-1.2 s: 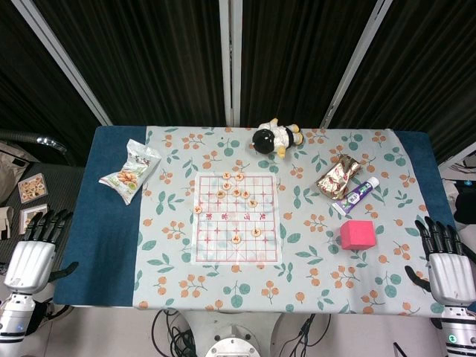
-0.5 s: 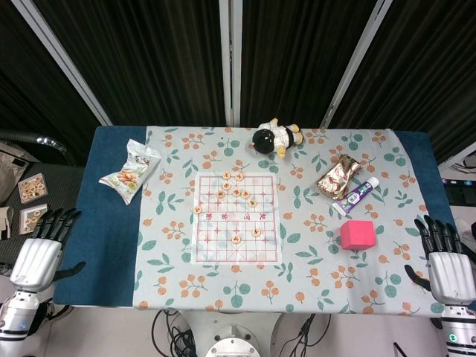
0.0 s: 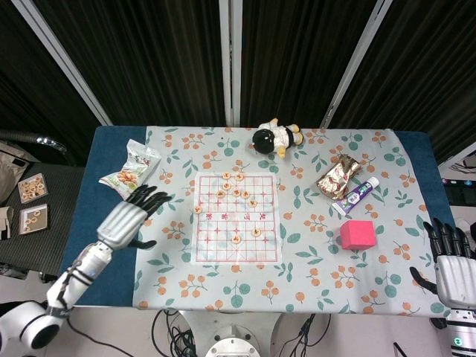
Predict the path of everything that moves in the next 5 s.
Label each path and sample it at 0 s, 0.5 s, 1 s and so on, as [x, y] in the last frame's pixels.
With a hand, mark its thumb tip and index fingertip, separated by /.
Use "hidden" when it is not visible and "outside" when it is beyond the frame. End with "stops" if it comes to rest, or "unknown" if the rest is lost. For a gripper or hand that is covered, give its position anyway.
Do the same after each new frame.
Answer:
left robot hand: [155, 242]/[171, 198] [196, 224]/[209, 189] [214, 209]/[221, 181] [219, 202]/[222, 182] [219, 201]/[221, 186] [219, 200]/[220, 188] [219, 198]/[220, 189] [221, 199]/[222, 189] [216, 192]/[216, 184] [214, 191]/[215, 182] [215, 190]/[216, 176]
right robot hand: [411, 268]/[425, 222] [410, 262]/[424, 218] [416, 259]/[433, 214] [419, 257]/[437, 212] stops

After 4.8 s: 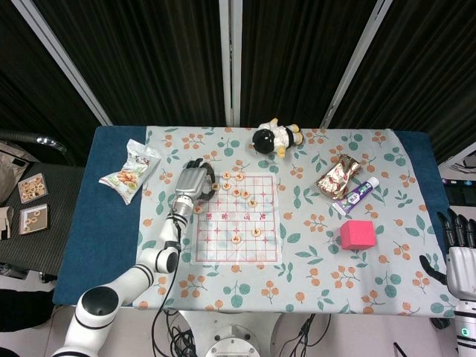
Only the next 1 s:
left robot hand: [214, 191]/[214, 182] [216, 189]/[219, 167] [212, 184]/[215, 152]

